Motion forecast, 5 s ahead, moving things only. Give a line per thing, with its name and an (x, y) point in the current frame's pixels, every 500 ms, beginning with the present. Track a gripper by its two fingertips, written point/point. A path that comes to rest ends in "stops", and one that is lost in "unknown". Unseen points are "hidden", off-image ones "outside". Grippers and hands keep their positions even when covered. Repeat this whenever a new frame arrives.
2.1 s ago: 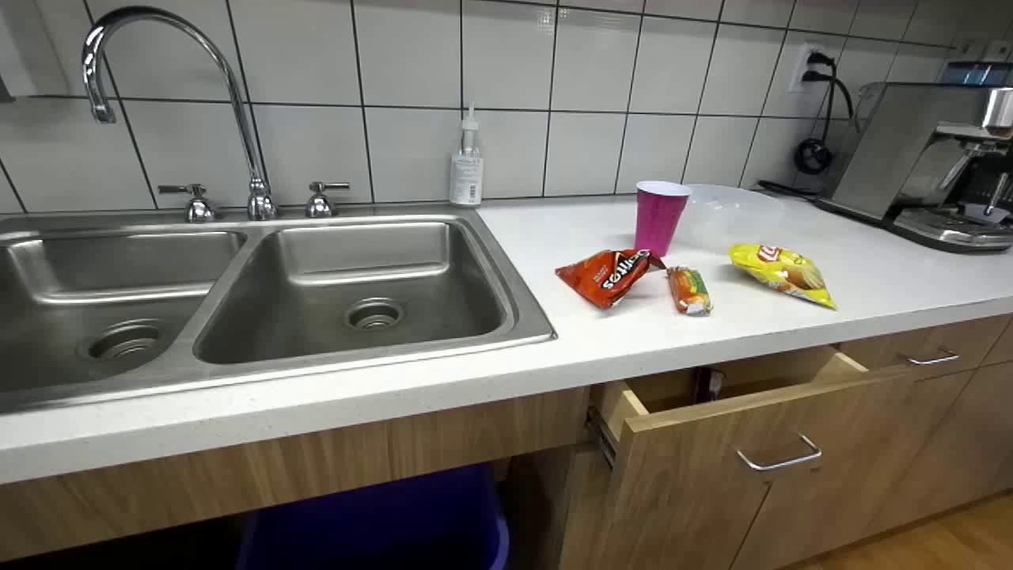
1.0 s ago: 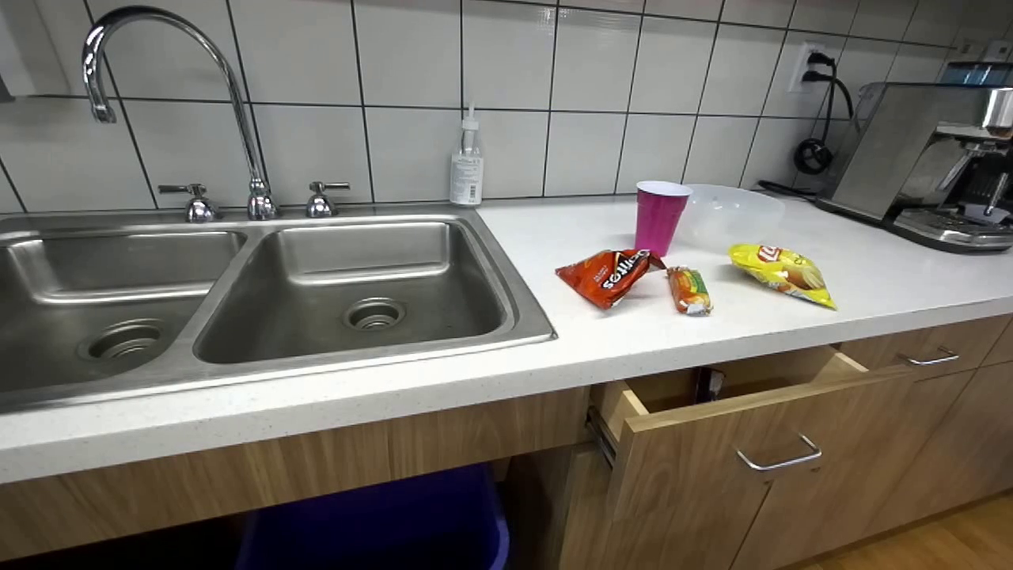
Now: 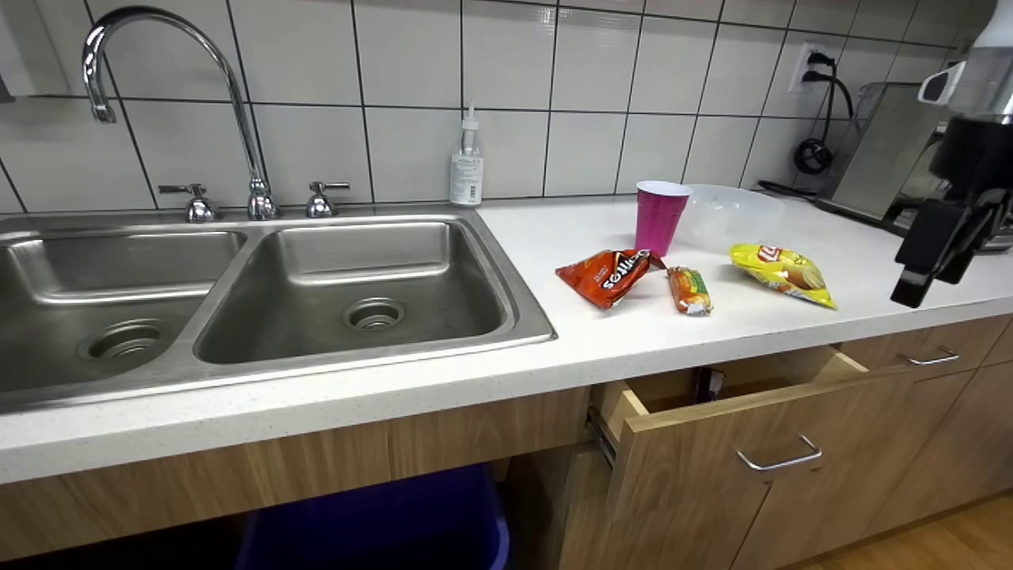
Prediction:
wooden drawer with metal handle: (741, 418) (741, 418) (741, 418) (741, 418) (741, 418) (741, 418) (741, 418) (741, 418) (745, 422) (756, 431) (771, 444)
purple snack bar: (707, 385) (707, 385) (707, 385) (707, 385) (707, 385) (707, 385) (707, 385) (707, 385) (711, 390) (720, 403) (734, 418)
gripper: (941, 280)/(908, 304) (878, 320)/(846, 342) (835, 343)/(800, 364) (807, 357)/(771, 379) (792, 368)/(755, 389) (787, 368)/(747, 388) (786, 376)/(744, 396) (791, 380)/(746, 397) (802, 386)/(754, 401) (819, 399)/(768, 414) (841, 413)/(788, 429)

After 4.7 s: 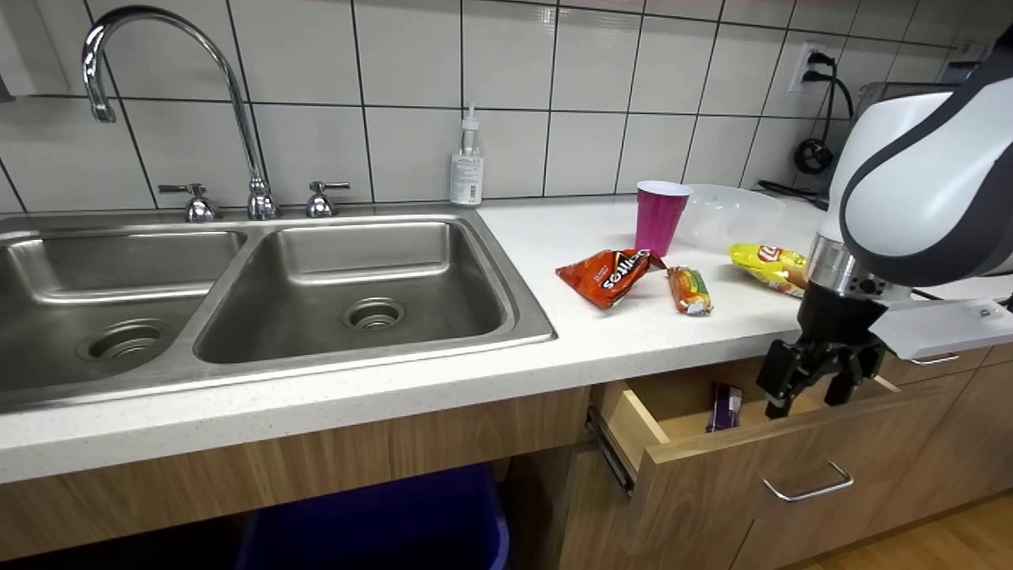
wooden drawer with metal handle: (763, 437) (777, 450) (790, 461) stops
purple snack bar: (725, 409) (742, 426) (757, 442) stops
gripper: (829, 406)/(777, 421) (855, 421)/(801, 438) (907, 457)/(851, 479) (930, 452)/(873, 475) (928, 418)/(872, 438) (907, 374)/(850, 391) (887, 318)/(829, 328) (873, 265)/(816, 271) (852, 239)/(798, 244) (833, 229)/(785, 236) (811, 233)/(767, 239)

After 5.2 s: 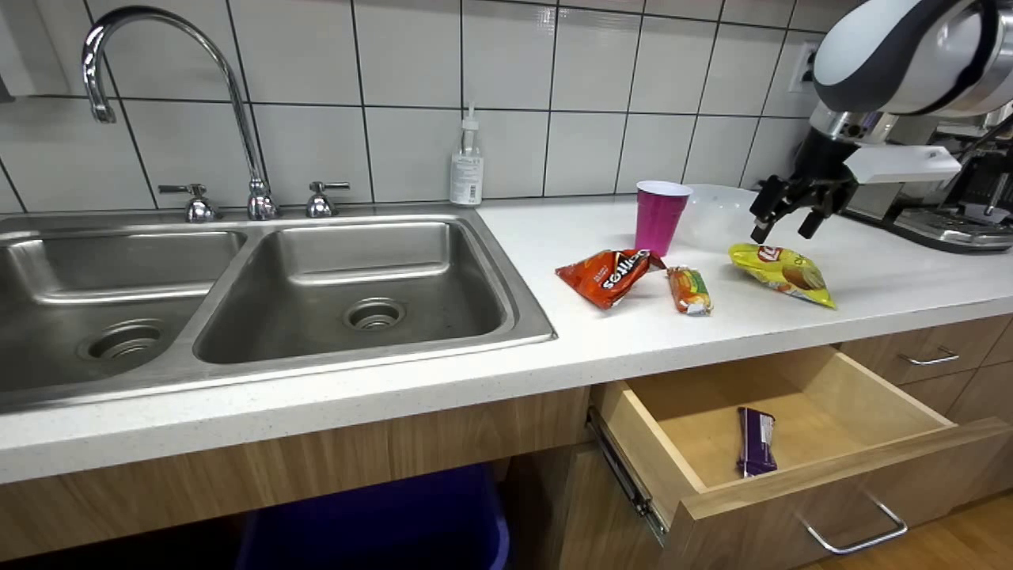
yellow Lay's chip bag: (783, 272) (783, 272) (782, 275) (785, 279) (791, 285) (798, 293) (828, 315) (814, 391) (813, 406) (812, 417) (812, 426)
gripper: (803, 236)/(761, 242) (791, 248)/(750, 255) (787, 263)/(747, 270) (787, 264)/(746, 271) (787, 271)/(747, 278) (803, 282)/(761, 290) (831, 301)/(787, 309) (859, 321)/(813, 330) (866, 313)/(820, 323) (851, 301)/(807, 312) (811, 271)/(769, 283)

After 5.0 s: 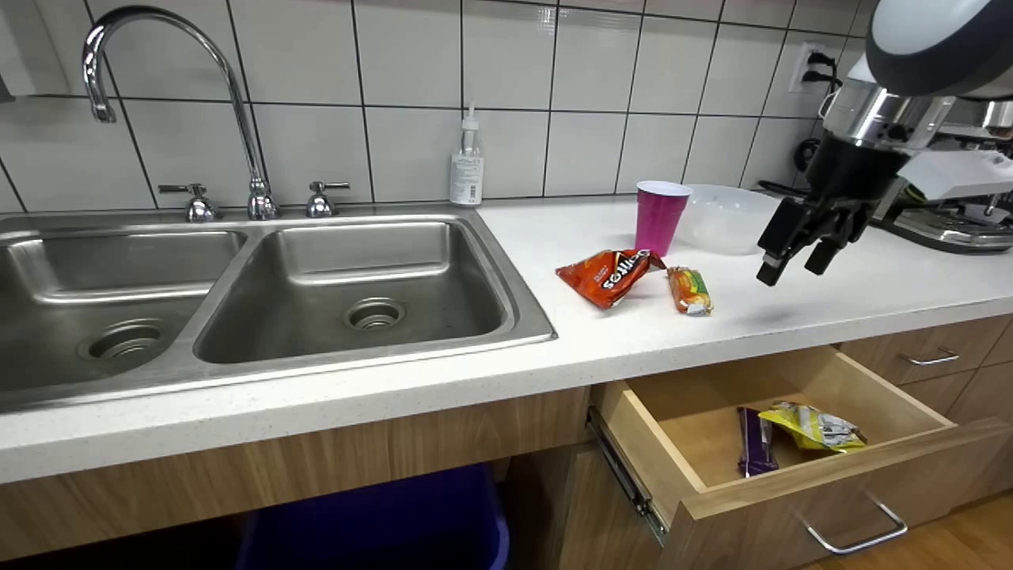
gripper: (811, 271)/(769, 283) (764, 241)/(727, 255) (719, 232)/(684, 246) (705, 231)/(672, 245) (703, 234)/(668, 247) (673, 232)/(631, 242) (651, 235)/(607, 245) (633, 242)/(590, 253) (625, 252)/(583, 262) stops

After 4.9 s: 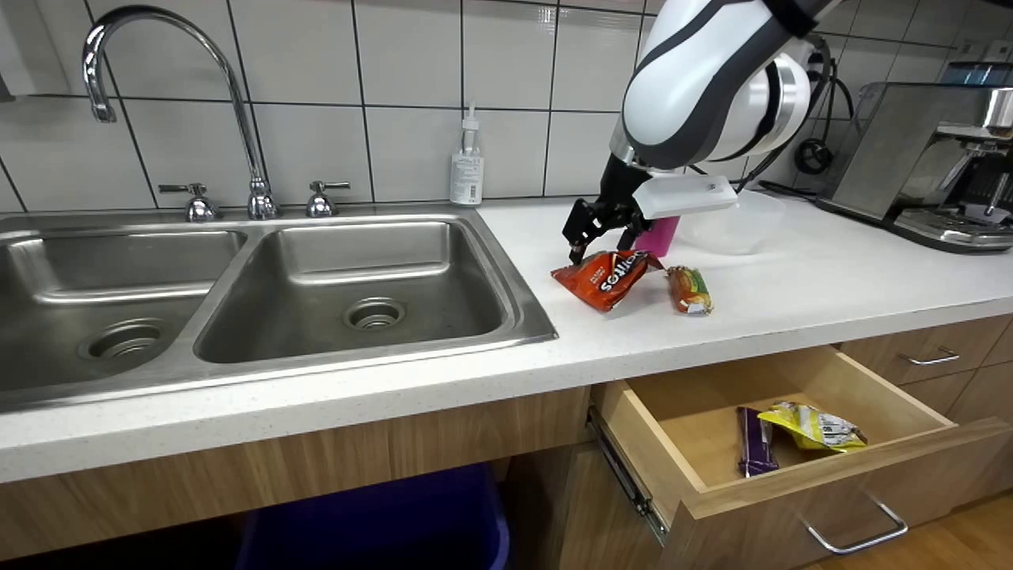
red Doritos bag: (606, 277) (608, 278) (610, 279) (612, 280) (616, 281) (617, 283) (620, 287) (627, 293) stops
gripper: (619, 251)/(576, 261) (622, 255)/(580, 267) (628, 254)/(587, 268) (641, 262)/(601, 277) (650, 268)/(612, 285) (649, 274)/(612, 291) (657, 283)/(619, 301) (678, 284)/(640, 304) (696, 283)/(659, 304) (694, 244)/(657, 261) (665, 229)/(631, 243)

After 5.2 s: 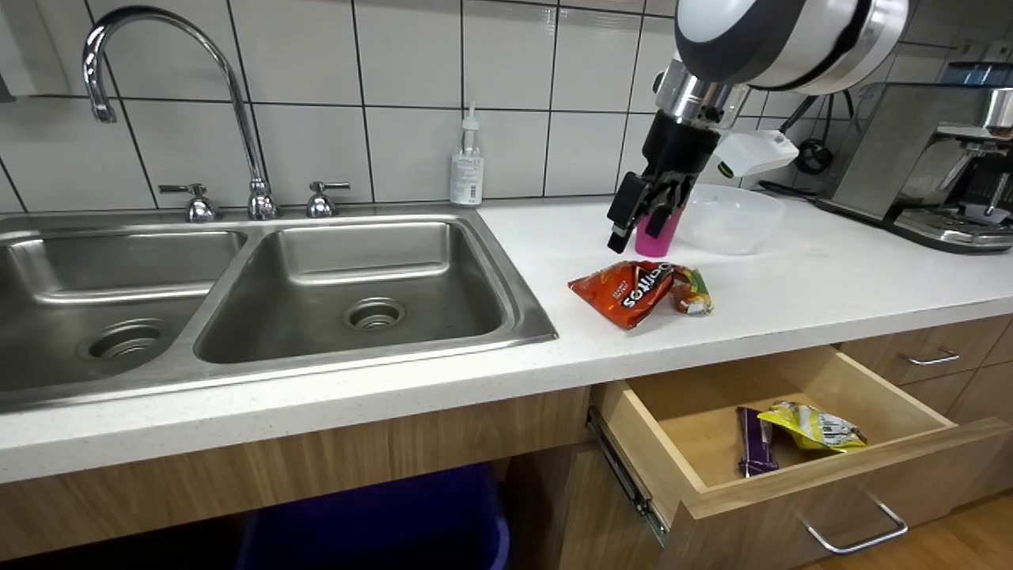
red Doritos bag: (627, 293) (627, 291) (627, 290) (627, 288) (632, 290) (640, 297) (660, 302) (673, 309) stops
gripper: (649, 234)/(617, 250) (620, 251)/(591, 267) (615, 266)/(587, 282) (618, 266)/(591, 282) (628, 271)/(602, 288) (645, 271)/(621, 290) (662, 278)/(642, 299) (674, 283)/(658, 307) (699, 286)/(686, 313) (719, 294)/(708, 321) (692, 272)/(678, 297)

